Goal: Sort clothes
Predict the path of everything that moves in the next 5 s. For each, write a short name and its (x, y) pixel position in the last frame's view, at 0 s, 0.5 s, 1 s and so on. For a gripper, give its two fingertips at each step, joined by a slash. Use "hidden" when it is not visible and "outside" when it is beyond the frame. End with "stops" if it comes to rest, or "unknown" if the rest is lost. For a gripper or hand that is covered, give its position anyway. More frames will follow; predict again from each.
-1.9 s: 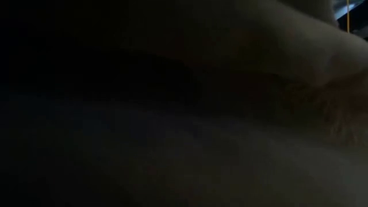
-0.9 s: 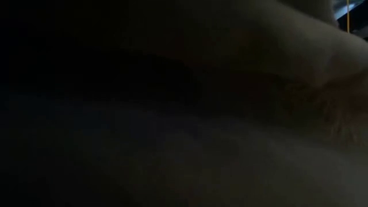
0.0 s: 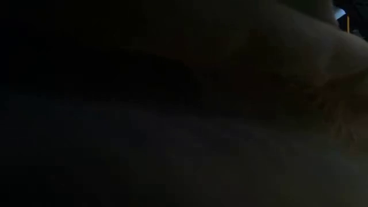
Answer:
beige garment: (176, 113) (176, 113) (176, 113) (176, 113) (176, 113) (176, 113) (176, 113) (174, 112) (151, 110) (126, 109) (140, 95)
right gripper: outside outside outside outside outside outside outside outside outside (183, 98)/(186, 98) (181, 78)/(184, 77)

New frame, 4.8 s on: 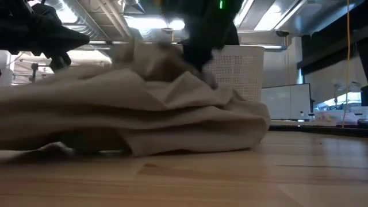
beige garment: (131, 108) (152, 75) (174, 41) (189, 20) (182, 46) (177, 62) stops
right gripper: (181, 78)/(184, 77) outside outside outside outside (192, 65)/(202, 65) (212, 41)/(219, 40) (233, 17)/(235, 15) (254, 32)/(255, 30) (272, 52)/(273, 50) (280, 59)/(281, 56)

